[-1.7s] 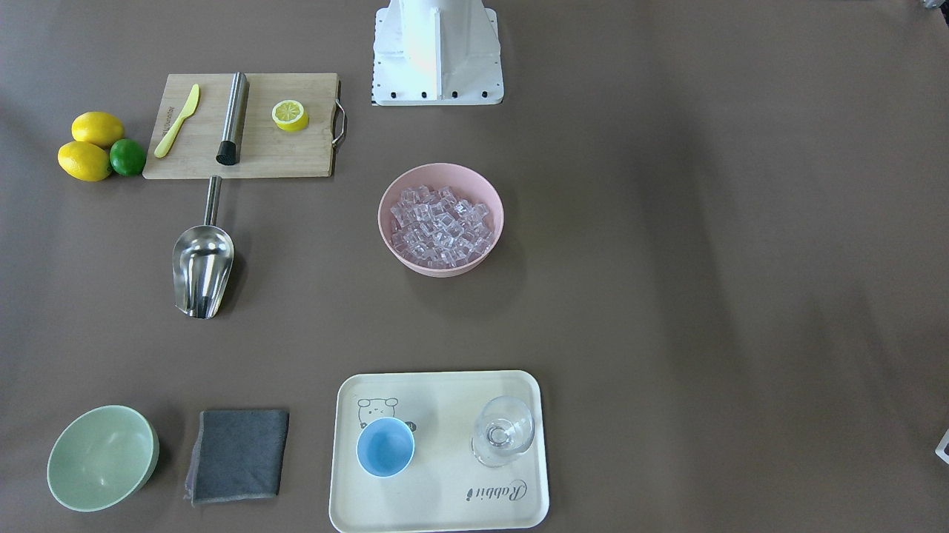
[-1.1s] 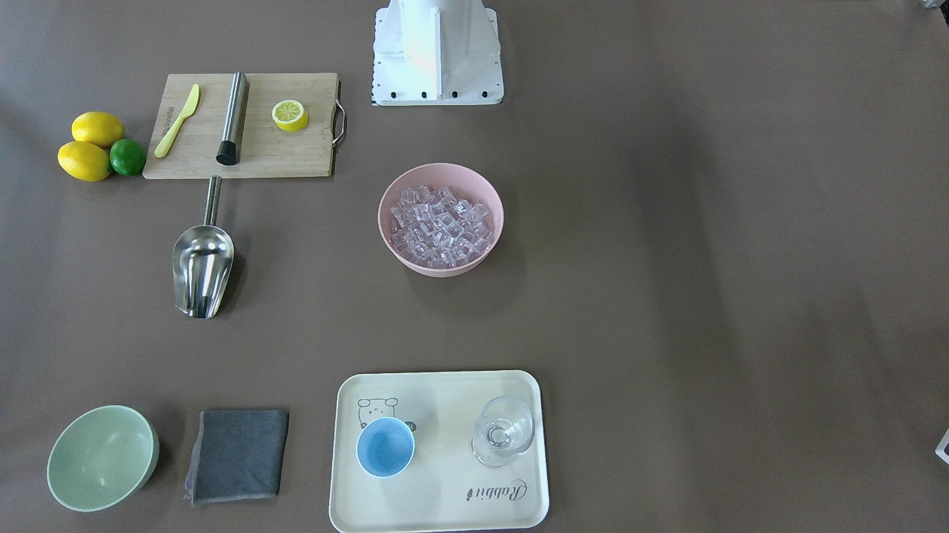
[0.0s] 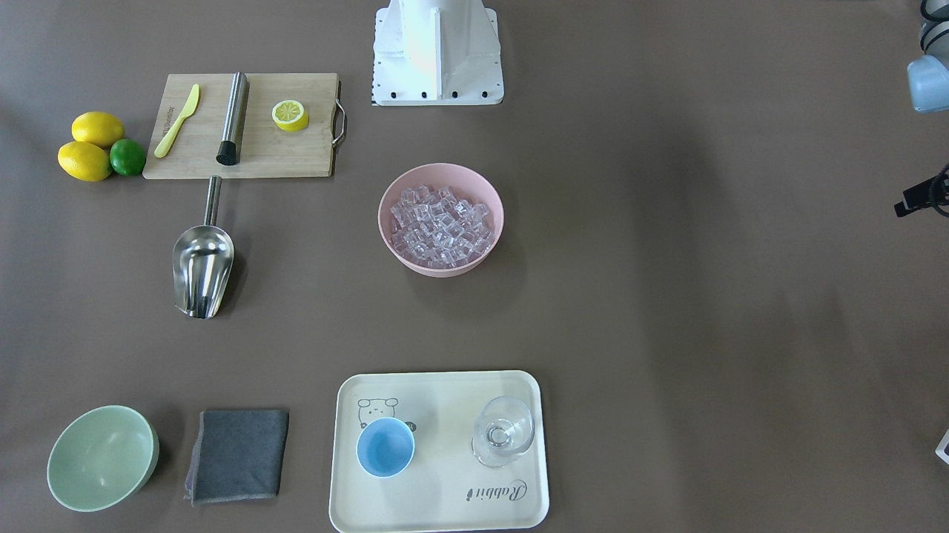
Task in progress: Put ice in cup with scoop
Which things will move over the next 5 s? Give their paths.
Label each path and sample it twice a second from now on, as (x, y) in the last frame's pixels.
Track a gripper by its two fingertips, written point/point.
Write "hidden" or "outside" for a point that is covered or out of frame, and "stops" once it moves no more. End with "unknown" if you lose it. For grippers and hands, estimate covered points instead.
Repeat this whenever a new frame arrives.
metal scoop: (205, 261) (205, 261) (205, 261) (205, 261) (204, 261) (200, 263) (196, 265) (183, 268) (164, 274) (135, 287) (180, 279)
robot's left gripper: (919, 210)/(870, 212) (900, 219)/(849, 214) (864, 219)/(812, 208) (807, 234)/(757, 207) (700, 238)/(662, 198) (611, 234)/(583, 192) (568, 247)/(549, 204) (532, 247)/(519, 205) (512, 256)/(502, 214) (502, 265)/(491, 223) (497, 265)/(486, 223)
robot's right gripper: outside (26, 207)/outside (145, 212)/(92, 213) (211, 208)/(160, 206) (237, 199)/(187, 197) (238, 199)/(201, 198) (221, 203)/(210, 203) (201, 207)/(188, 207) (165, 216)/(152, 218) (147, 222)/(134, 225) (163, 224)/(150, 230)

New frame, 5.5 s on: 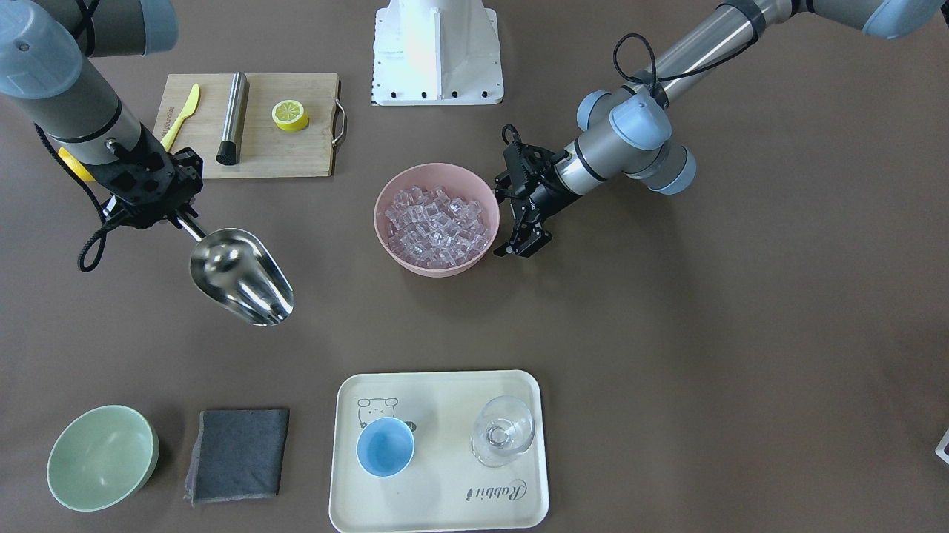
metal scoop: (233, 268) (264, 239) (295, 211) (314, 190) (313, 188) (326, 192) (339, 196) (352, 200) (364, 204) (376, 209) (392, 217)
robot's right gripper: (205, 214)/(194, 223) (240, 200)/(231, 211) (223, 172)/(216, 183) (221, 162)/(217, 175) (234, 160)/(232, 174) (257, 167)/(255, 180) (257, 171)/(255, 185) (276, 171)/(274, 184) (292, 178)/(290, 190) (309, 190)/(306, 202) (322, 199)/(319, 210)

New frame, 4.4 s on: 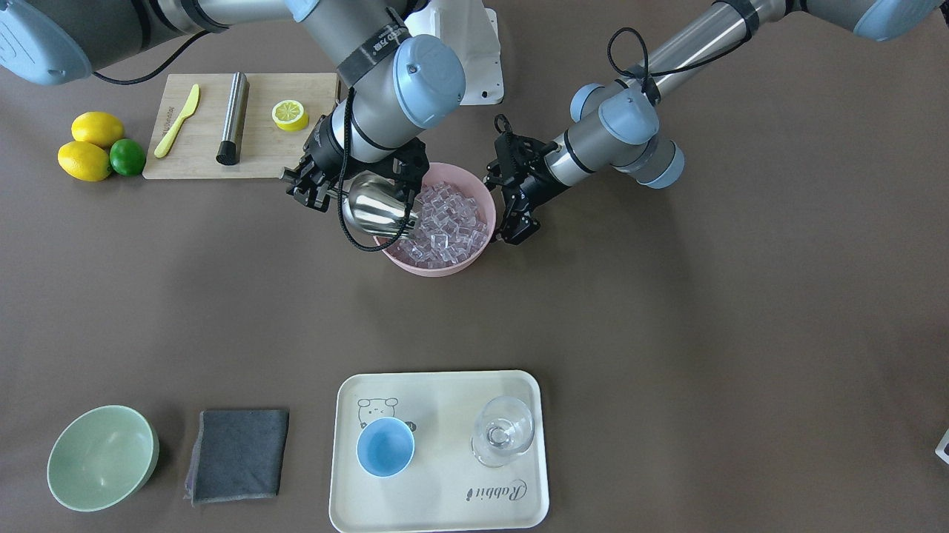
metal scoop: (374, 207) (389, 216) (400, 221) (403, 222) (406, 224) (405, 218) (406, 216) (407, 214) (408, 212) (406, 213) (388, 233)
clear ice cubes: (436, 228) (440, 233) (443, 236) (445, 236) (448, 237) (445, 233) (447, 231) (446, 229) (440, 227) (428, 227) (388, 242)
robot's left gripper: (481, 247)/(471, 205) (482, 247)/(471, 205) (482, 247)/(471, 205) (481, 247)/(471, 205) (482, 247)/(471, 205) (482, 247)/(471, 205) (482, 247)/(471, 205) (482, 247)/(471, 205) (482, 247)/(472, 205) (505, 253)/(494, 209) (582, 272)/(561, 226)
robot's right gripper: (306, 188)/(303, 200) (319, 197)/(317, 209) (330, 203)/(326, 213) (332, 204)/(329, 214) (336, 204)/(332, 214) (329, 198)/(326, 208) (332, 196)/(327, 206) (340, 189)/(335, 199) (351, 185)/(345, 195) (341, 197)/(332, 207) (319, 220)/(309, 230)

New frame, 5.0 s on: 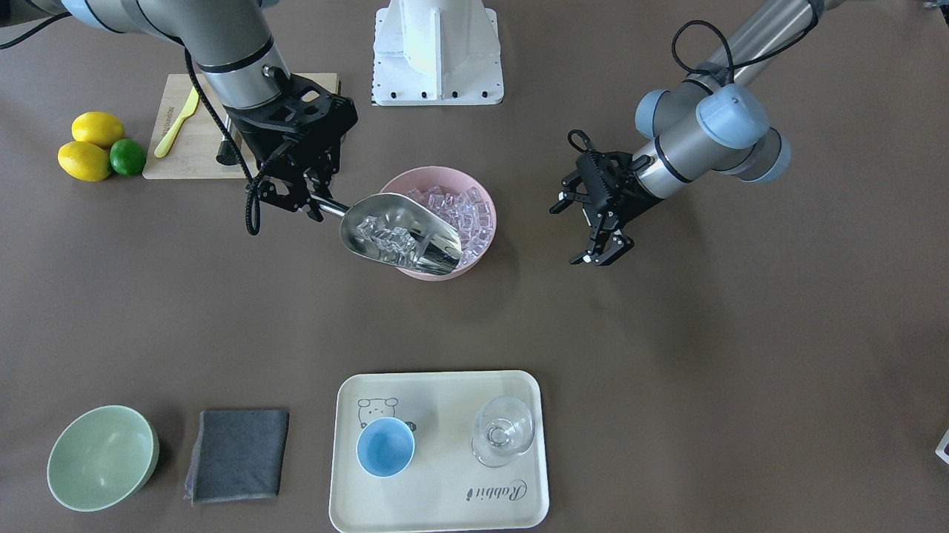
metal scoop: (390, 230) (365, 275) (339, 320) (323, 358) (325, 380) (329, 385) (332, 384) (315, 384) (283, 384) (251, 385) (206, 371)
clear ice cubes: (390, 238) (365, 281) (339, 323) (323, 360) (325, 384) (334, 397) (344, 406) (357, 418) (371, 432) (385, 446) (387, 447)
robot's left gripper: (573, 269)/(553, 223) (683, 290)/(645, 248) (858, 266)/(799, 241) outside/(890, 200) outside outside outside outside stops
robot's right gripper: (322, 217)/(312, 227) (287, 245)/(275, 255) (280, 264)/(267, 273) (276, 282)/(263, 290) (275, 308)/(261, 317) (278, 310)/(264, 319) (277, 293)/(262, 302) (272, 291)/(258, 300) (270, 286)/(256, 295) (219, 290)/(203, 299) (155, 263)/(138, 268)

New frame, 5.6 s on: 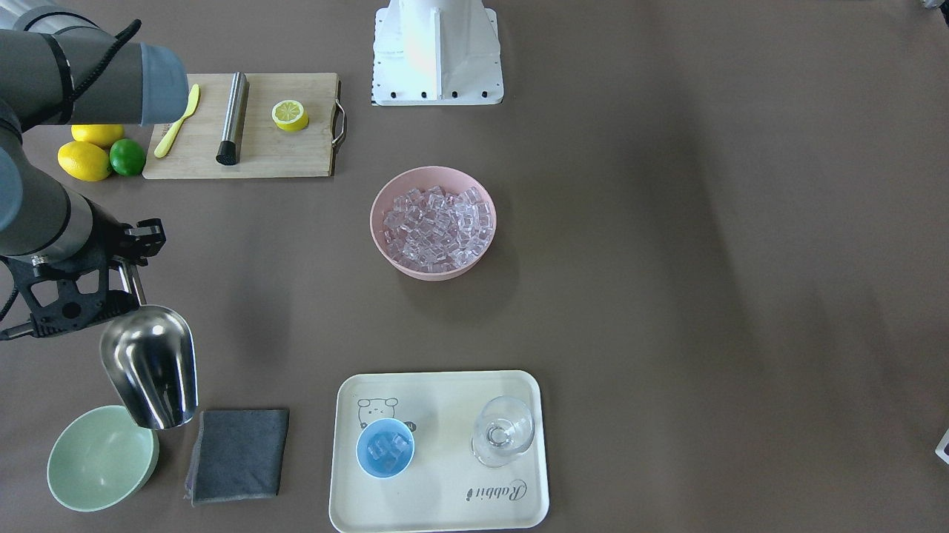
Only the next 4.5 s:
metal scoop: (147, 352) (157, 326) (168, 300) (178, 275) (184, 268) stops
robot's right gripper: (141, 236)/(126, 236) (194, 219)/(181, 219) (198, 210)/(186, 209) (202, 207)/(190, 206) (210, 203)/(198, 202) (218, 202)/(191, 201) (216, 208)/(171, 205) (112, 232)/(49, 235) outside outside

